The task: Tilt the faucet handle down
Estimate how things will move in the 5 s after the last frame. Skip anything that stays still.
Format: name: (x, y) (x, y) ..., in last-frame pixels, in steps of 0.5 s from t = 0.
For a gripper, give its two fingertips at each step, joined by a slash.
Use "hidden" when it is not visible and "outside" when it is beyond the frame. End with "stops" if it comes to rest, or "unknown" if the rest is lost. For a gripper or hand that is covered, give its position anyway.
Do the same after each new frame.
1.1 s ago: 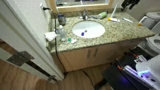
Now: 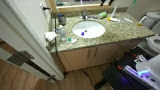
black robot gripper: (101, 6)/(109, 5) (96, 6)/(104, 6) (91, 6)/(99, 6) (86, 7)/(94, 7) (84, 7)/(92, 8) (83, 8)/(90, 8) (83, 9)/(88, 9) (84, 9)/(87, 9) stops

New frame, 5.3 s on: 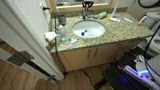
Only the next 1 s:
black robot gripper: (85, 10)/(88, 10) (86, 13)/(89, 13) (87, 15)/(90, 15)

